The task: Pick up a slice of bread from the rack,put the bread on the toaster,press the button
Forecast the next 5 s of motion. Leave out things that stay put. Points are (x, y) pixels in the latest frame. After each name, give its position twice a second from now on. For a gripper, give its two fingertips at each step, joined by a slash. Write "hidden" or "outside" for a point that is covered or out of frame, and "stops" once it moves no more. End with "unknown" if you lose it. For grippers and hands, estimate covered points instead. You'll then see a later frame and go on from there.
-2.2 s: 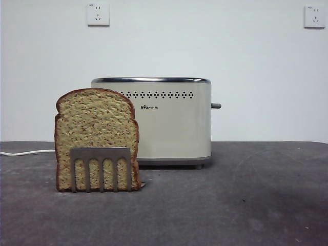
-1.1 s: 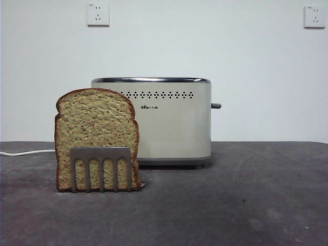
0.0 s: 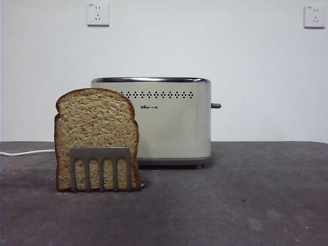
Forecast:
slice of bread: (97, 140) (97, 140) (97, 140) (96, 138) (93, 126) (133, 0) (140, 26) (143, 53) (144, 77) (146, 88) (147, 88)
left gripper: outside outside (91, 69)/(94, 62) (96, 115)/(98, 112) (96, 99)/(97, 97) outside (140, 25)/(142, 23) (143, 38)/(145, 36) (148, 52)/(151, 51) (150, 40)/(142, 36) outside
right gripper: outside outside outside outside outside outside outside outside outside (262, 26)/(263, 28) (240, 59)/(241, 60)

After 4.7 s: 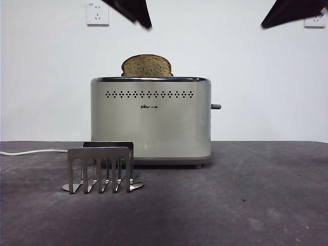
slice of bread: (147, 88) (147, 88) (147, 89) (147, 101) (147, 108) (147, 105) (146, 95) (145, 88) stops
grey toaster lever: (216, 107) (216, 107) (216, 108) (216, 121) (216, 129) (216, 124) (216, 113) (216, 106) stops
right gripper: (262, 26)/(263, 28) (227, 79)/(228, 80) (216, 92)/(217, 93) (214, 112)/(215, 113) (214, 124)/(215, 125) (215, 119)/(216, 120) (233, 63)/(234, 64) (252, 4)/(253, 6) outside outside outside

